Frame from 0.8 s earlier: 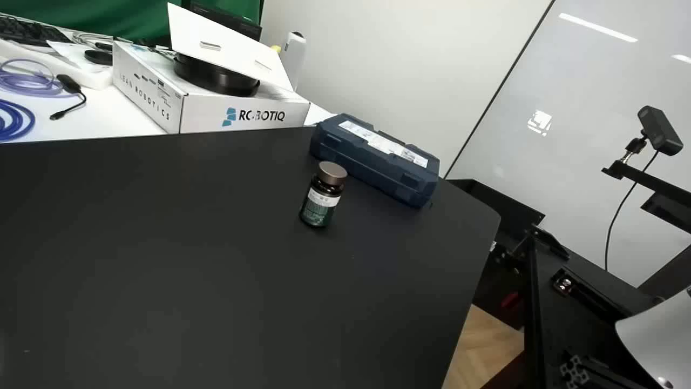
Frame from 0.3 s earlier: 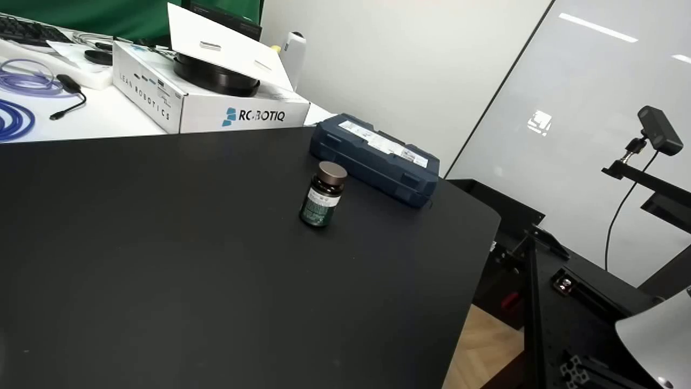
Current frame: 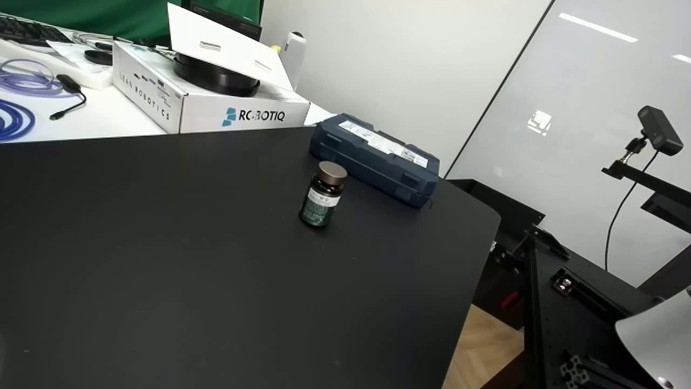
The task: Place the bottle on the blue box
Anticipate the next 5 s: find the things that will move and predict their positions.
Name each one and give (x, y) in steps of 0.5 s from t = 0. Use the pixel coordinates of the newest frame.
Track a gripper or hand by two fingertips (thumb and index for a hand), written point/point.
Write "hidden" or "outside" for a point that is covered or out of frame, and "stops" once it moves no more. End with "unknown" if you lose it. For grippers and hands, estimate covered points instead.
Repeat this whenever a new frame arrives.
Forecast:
dark green pill bottle with bronze cap: (323, 194) (323, 194) (323, 194) (323, 194) (323, 194) (323, 194) (323, 194) (325, 194) (331, 184) (357, 139) (410, 94)
gripper: outside (455, 5)/outside (405, 61)/(372, 44) (371, 91)/(336, 80) (352, 126)/(316, 120) (353, 149)/(317, 148) (353, 162)/(319, 164) (347, 172)/(320, 173) (346, 172)/(323, 172) (369, 116)/(347, 111) (427, 77)/(409, 69)

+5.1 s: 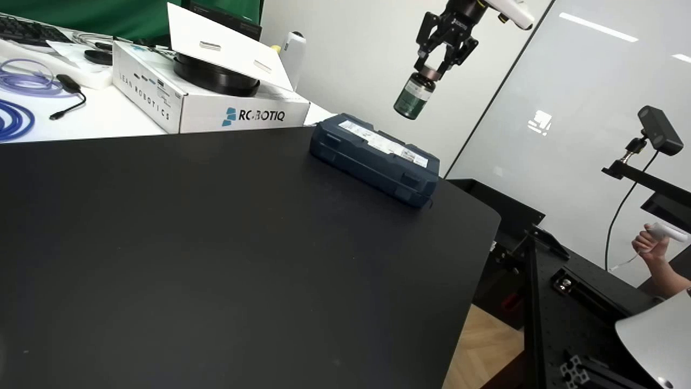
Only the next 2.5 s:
dark green pill bottle with bronze cap: (417, 93) (442, 106) (435, 131) (433, 138) (430, 146) (430, 147)
white VR controller: (663, 236) (639, 245) (625, 252) (630, 252) (634, 252) hidden
human hand: (663, 230)/(646, 225) (639, 240)/(624, 235) (626, 247)/(611, 243) (630, 247)/(614, 242) (633, 247)/(616, 240) (677, 233)/(660, 227)
gripper: (434, 77)/(416, 69) (460, 93)/(444, 86) (452, 117)/(435, 112) (446, 132)/(430, 128) (445, 134)/(428, 130) (452, 116)/(426, 109)

